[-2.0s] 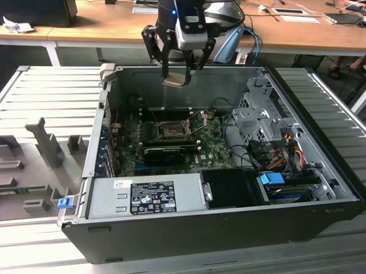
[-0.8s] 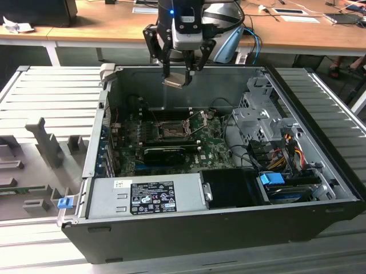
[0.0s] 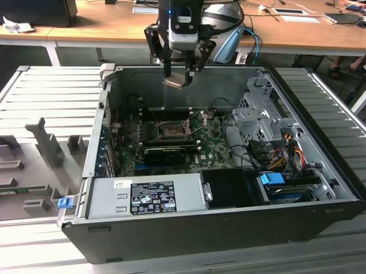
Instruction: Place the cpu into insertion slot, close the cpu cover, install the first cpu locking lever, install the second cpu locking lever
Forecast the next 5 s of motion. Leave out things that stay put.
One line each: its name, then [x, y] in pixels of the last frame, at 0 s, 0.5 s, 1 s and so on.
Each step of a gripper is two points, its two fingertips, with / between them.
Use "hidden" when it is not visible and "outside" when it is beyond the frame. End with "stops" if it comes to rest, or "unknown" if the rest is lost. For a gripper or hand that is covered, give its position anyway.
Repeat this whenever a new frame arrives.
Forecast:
silver CPU chip: [176, 81] [176, 81] [175, 82] [175, 83] [175, 83] [175, 83] [175, 84] [176, 86] [176, 89] stops
gripper: [187, 84]/[169, 78] [187, 85]/[170, 78] [187, 87]/[170, 80] [186, 87]/[170, 79] [186, 87]/[170, 79] [186, 87]/[170, 79] [186, 88]/[170, 80] [186, 89]/[171, 81] [186, 93]/[171, 85] [186, 96]/[172, 87] [186, 96]/[172, 87]

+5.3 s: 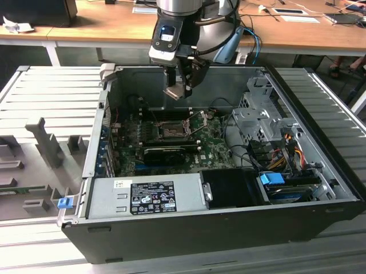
silver CPU chip: [176, 91] [176, 91] [177, 91] [177, 91] [177, 92] [177, 92] [177, 93] [177, 93] [177, 94] [177, 96] [176, 101]
gripper: [186, 97]/[173, 87] [186, 97]/[174, 87] [186, 98]/[174, 87] [186, 98]/[175, 87] [186, 98]/[175, 88] [186, 99]/[176, 88] [185, 100]/[176, 88] [185, 100]/[177, 89] [185, 101]/[177, 90] [184, 103]/[178, 92] [183, 108]/[179, 96]

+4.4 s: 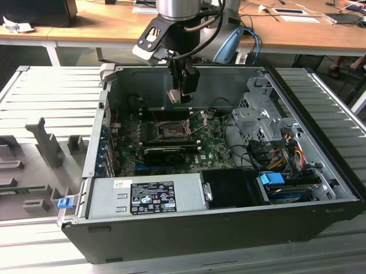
silver CPU chip: [177, 95] [176, 100] [176, 104] [175, 108] [175, 112] [174, 116] [173, 120] [172, 124] [172, 127] stops
gripper: [185, 103]/[178, 91] [184, 107]/[179, 95] [183, 112]/[179, 100] [182, 117]/[179, 104] [182, 120]/[179, 107] [180, 124]/[177, 112] [177, 128]/[175, 116] [176, 132]/[173, 120] [175, 134]/[173, 122] stops

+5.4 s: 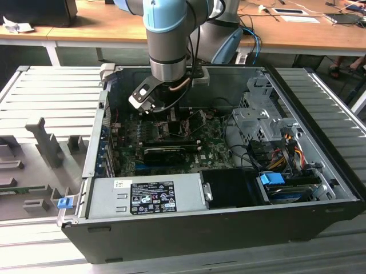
gripper: [174, 137]/[173, 125] [174, 137]/[173, 125] [175, 136]/[173, 123] [174, 132]/[173, 125] [174, 127]/[174, 127] [174, 126]/[174, 126] [176, 126]/[176, 126] [180, 124]/[180, 124] [180, 121]/[180, 121] [180, 118]/[180, 118] [182, 116]/[182, 116]

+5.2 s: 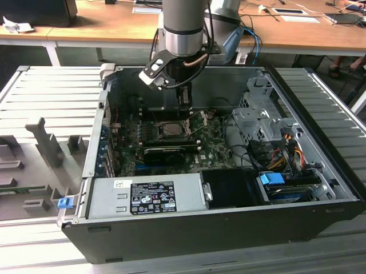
metal CPU socket cover: [196, 122] [196, 122] [196, 122] [196, 122] [196, 122] [196, 122] [196, 122] [196, 122] [195, 121] [192, 120] [189, 120]
gripper: [183, 116]/[183, 115] [186, 115]/[186, 115] [193, 114]/[193, 114] [199, 114]/[198, 114] [205, 114]/[205, 114] [209, 115]/[208, 115] [214, 116]/[214, 116] [213, 118]/[213, 118] [210, 118]/[210, 117] [206, 117]/[206, 117] [199, 118]/[199, 118]

